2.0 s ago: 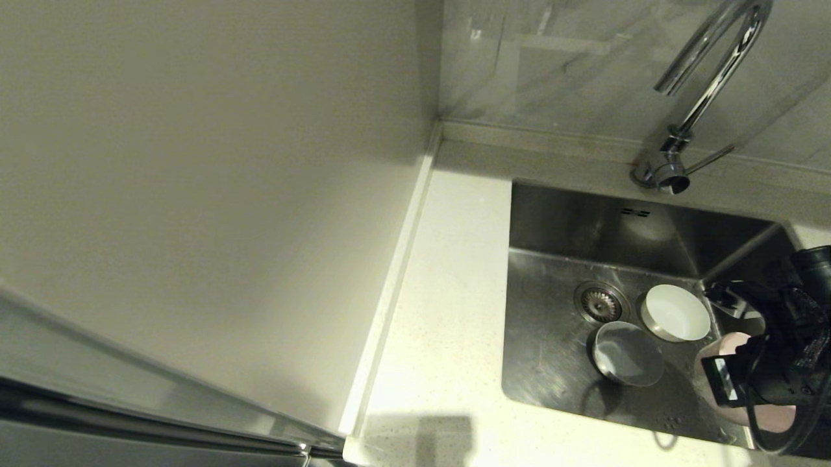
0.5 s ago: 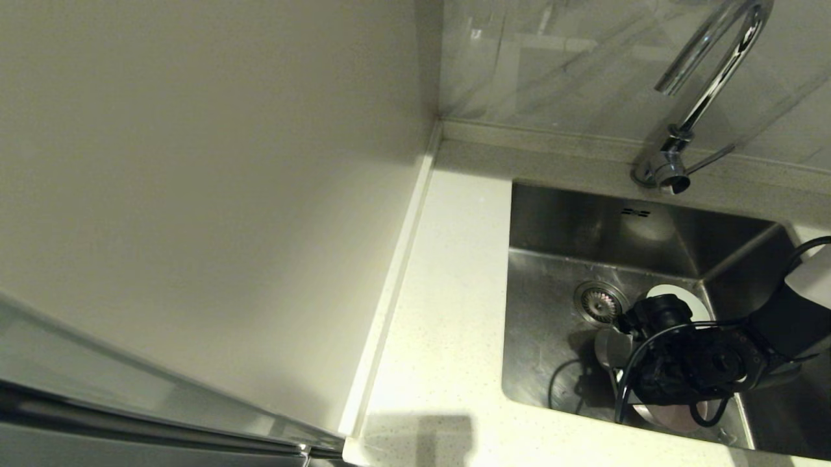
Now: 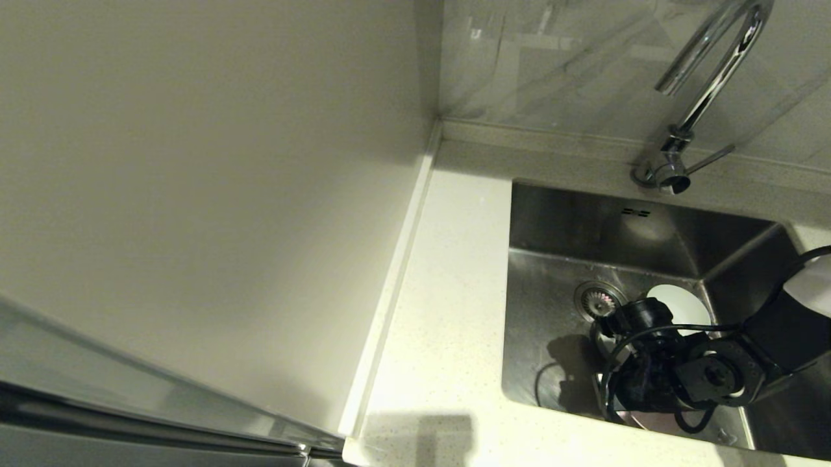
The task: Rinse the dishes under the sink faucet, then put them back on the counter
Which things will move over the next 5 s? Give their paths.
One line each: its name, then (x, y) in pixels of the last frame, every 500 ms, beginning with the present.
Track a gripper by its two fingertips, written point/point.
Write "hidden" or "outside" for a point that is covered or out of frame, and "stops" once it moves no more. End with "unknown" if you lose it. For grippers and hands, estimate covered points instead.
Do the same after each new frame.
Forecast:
pink bowl: (649, 388) (630, 384) (616, 373) (603, 362) (590, 352) (575, 353) stops
robot's right gripper: (607, 394)/(609, 394) (587, 392)/(589, 391) (571, 366)/(573, 366) (560, 355)/(561, 354) (553, 349)/(555, 349) (544, 347)/(561, 345) (541, 352)/(581, 346) (593, 375)/(652, 369) (716, 430)/(799, 427) outside/(633, 269) outside

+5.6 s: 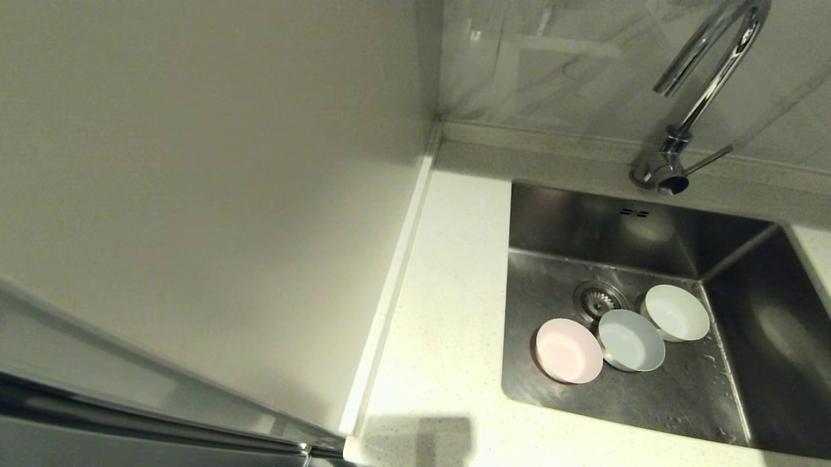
robot's right gripper: outside outside outside outside (798, 131)/(800, 131) (758, 116)/(760, 117) (722, 127)/(724, 127) (710, 138)/(712, 138) (738, 167)/(740, 167) (759, 129)/(761, 129) outside

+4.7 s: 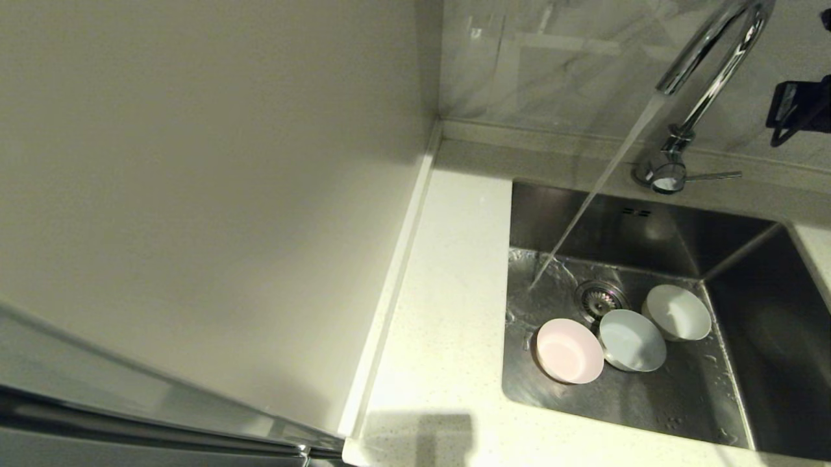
robot's right gripper: (784, 118)/(786, 118) outside outside outside outside outside outside outside stops

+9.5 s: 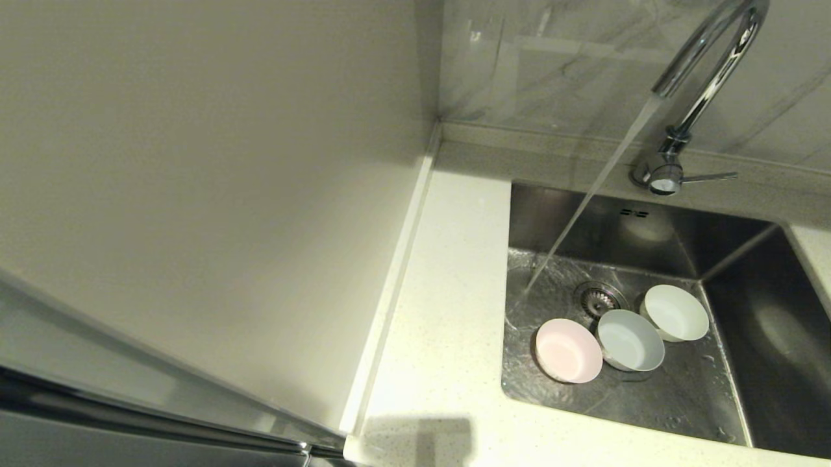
robot's right gripper: outside outside outside outside outside (811, 214)/(812, 216) (750, 191)/(751, 192) (730, 193)/(731, 194) (715, 187)/(716, 188) (711, 190)/(712, 191) (708, 185)/(709, 185)

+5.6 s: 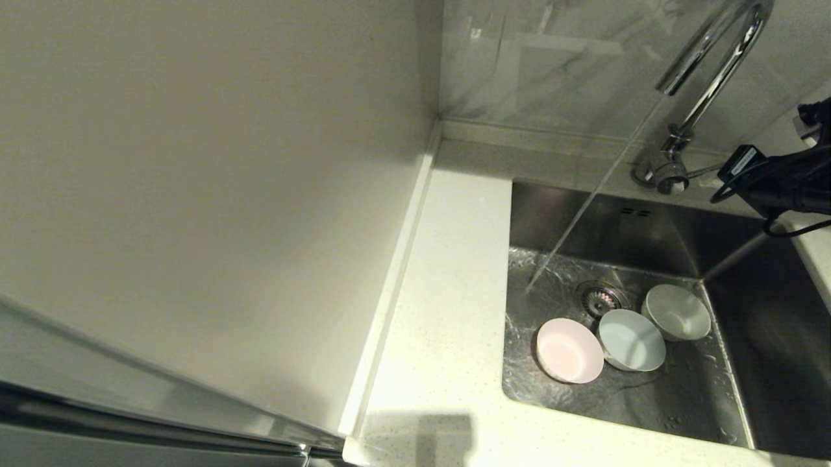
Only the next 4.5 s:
robot's right gripper: (705, 177)/(706, 177) (704, 172)/(705, 173) (731, 191)/(732, 192) (787, 265)/(788, 266) (805, 280)/(806, 281) (802, 278)/(804, 279) (763, 286)/(793, 293) (706, 314)/(745, 303) (641, 308)/(689, 316) (603, 310)/(656, 330)

